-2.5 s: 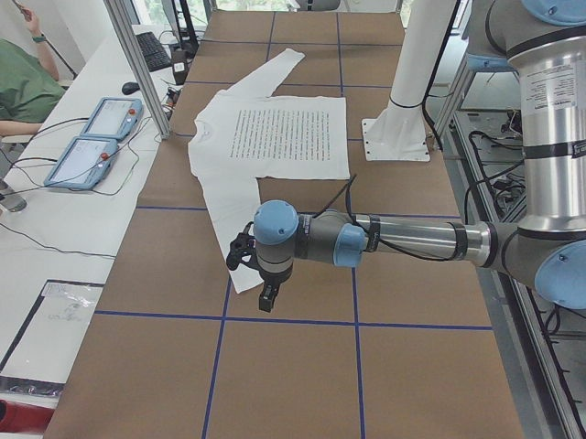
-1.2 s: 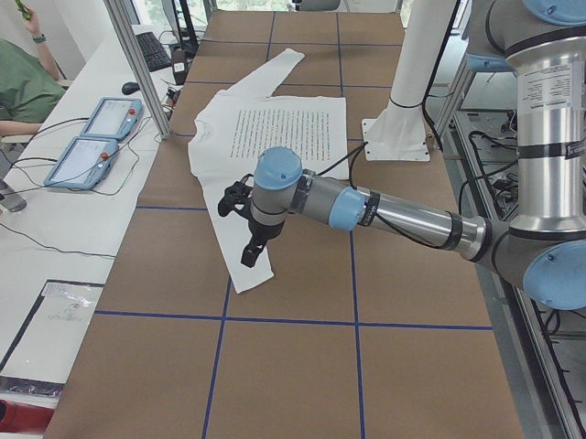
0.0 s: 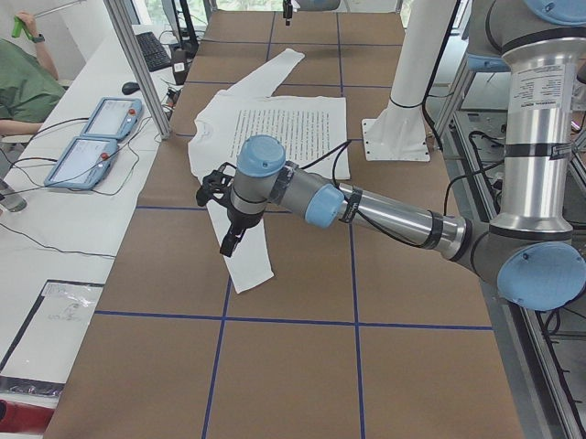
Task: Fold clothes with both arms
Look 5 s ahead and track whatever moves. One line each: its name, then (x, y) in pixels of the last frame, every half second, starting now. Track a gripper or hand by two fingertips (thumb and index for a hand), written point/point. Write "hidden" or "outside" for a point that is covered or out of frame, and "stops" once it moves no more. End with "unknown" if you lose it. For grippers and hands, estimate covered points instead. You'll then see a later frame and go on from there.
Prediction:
green-handled reacher tool: (44, 13) (39, 14) (42, 14) (46, 14) (43, 16) (33, 23) (23, 29) (20, 28) stops
hand on the right: (17, 19)/(21, 14) (13, 23)/(19, 17) (14, 23)/(19, 17) (14, 22)/(19, 17) (16, 23)/(21, 19) (19, 25)/(25, 21) (22, 26)/(29, 24) (18, 28)/(24, 25) (14, 29)/(19, 26) stops
robot's right gripper: (288, 25)/(285, 18) (286, 42)/(285, 35) (288, 46)/(288, 41) (289, 49)/(289, 44) (290, 51)/(289, 46) (289, 51)/(289, 47) (289, 50)/(289, 49) (286, 44)/(286, 44) (280, 28)/(280, 28) (268, 15)/(268, 15) (252, 40)/(252, 39)

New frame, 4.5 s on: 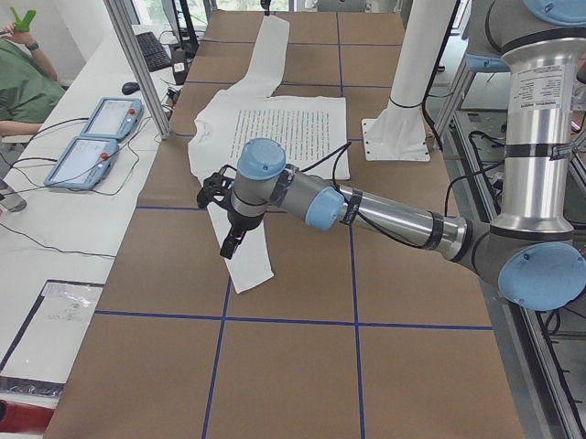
robot's left gripper: (229, 255)/(245, 228) (229, 259)/(245, 232) (229, 265)/(244, 237) (225, 276)/(241, 248) (224, 275)/(240, 247) (224, 273)/(240, 246) (219, 271)/(237, 244) (235, 264)/(250, 239) (259, 273)/(269, 249) (270, 287)/(280, 263) (270, 282)/(279, 259)
robot's right gripper: (267, 16)/(267, 16) (251, 41)/(251, 40) (235, 91)/(235, 90) (245, 124)/(245, 124) (243, 129)/(243, 128) (233, 128)/(237, 120) (224, 111)/(230, 98) (230, 79)/(231, 66) (248, 54)/(245, 43) (259, 46)/(255, 37) (259, 46)/(256, 36)

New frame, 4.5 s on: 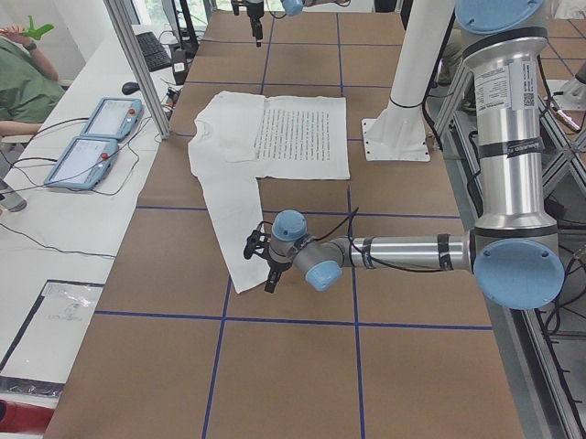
white long-sleeved printed shirt: (257, 157) (257, 157) (257, 157) (257, 157) (257, 157) (258, 156) (258, 155) (259, 154) (261, 148) (263, 143) (265, 139)
robot's left gripper: (270, 287)/(280, 263) (269, 282)/(279, 259) (267, 280)/(277, 259) (267, 275)/(273, 264) (267, 277)/(273, 264) (269, 274)/(272, 268) (269, 265)/(269, 265) (255, 230)/(255, 229) (238, 172)/(238, 172) (233, 118)/(233, 117) (236, 86)/(236, 86)

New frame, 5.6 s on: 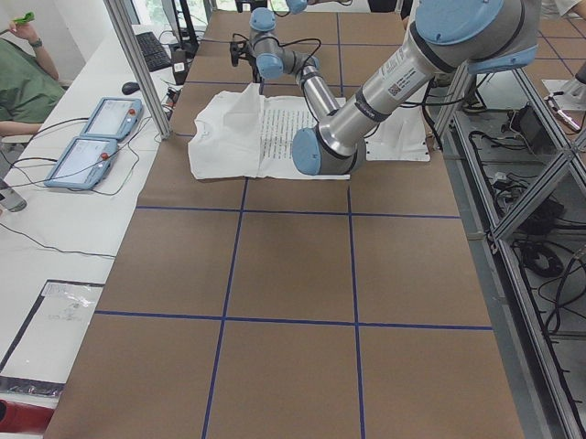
green-handled reacher tool: (14, 24) (11, 19) (9, 15) (9, 13) (10, 14) (13, 17) (15, 20) stops
robot's left gripper: (255, 82)/(255, 82) (272, 89)/(272, 89) (276, 104)/(277, 89) (257, 131)/(263, 113) (235, 158)/(247, 140) (233, 165)/(247, 147) stops
robot's right gripper: (262, 44)/(258, 35) (262, 44)/(258, 35) (261, 48)/(258, 38) (261, 68)/(259, 58) (253, 106)/(253, 92) (256, 132)/(254, 117) (262, 137)/(258, 123) (264, 137)/(260, 125) (265, 137)/(261, 126) (264, 134)/(262, 131) (259, 126)/(258, 126)

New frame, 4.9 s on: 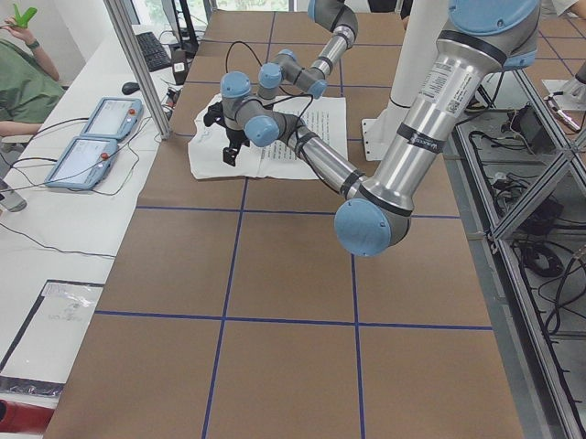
green-handled reacher tool: (16, 22) (16, 28) (17, 31) (20, 30) (17, 28) (13, 24) (9, 19) (11, 23) (16, 31) stops
robot's left gripper: (233, 164)/(247, 147) (234, 163)/(247, 145) (234, 161)/(248, 143) (235, 160)/(248, 142) (245, 154)/(254, 135) (284, 148)/(287, 128) (320, 157)/(319, 137) (340, 174)/(337, 154) (341, 178)/(338, 163) (342, 180)/(338, 166) (343, 180)/(340, 168)
robot's right gripper: (260, 128)/(260, 128) (251, 111)/(251, 110) (247, 100)/(247, 100) (247, 99)/(246, 98) (253, 104)/(249, 92) (284, 89)/(282, 79) (313, 86)/(312, 79) (324, 91)/(323, 85) stops

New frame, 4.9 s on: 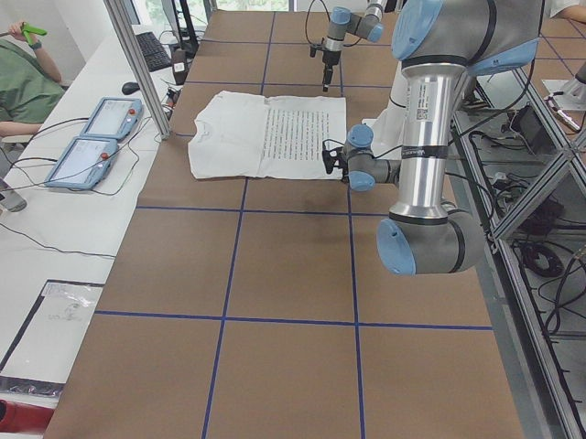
green-handled reacher tool: (20, 33) (17, 35) (14, 37) stops
robot's left gripper: (343, 180)/(340, 168) (342, 173)/(342, 172) (344, 166)/(344, 166) (345, 163)/(345, 162) (346, 162)/(345, 162) stops
robot's right gripper: (324, 92)/(324, 85) (324, 92)/(324, 85) (326, 91)/(328, 84) (332, 96)/(338, 91) (334, 97)/(341, 93) (336, 99)/(344, 94) (339, 100)/(346, 95) (340, 101)/(347, 96) (341, 101)/(347, 97) (342, 101)/(345, 99) (343, 97)/(343, 97)

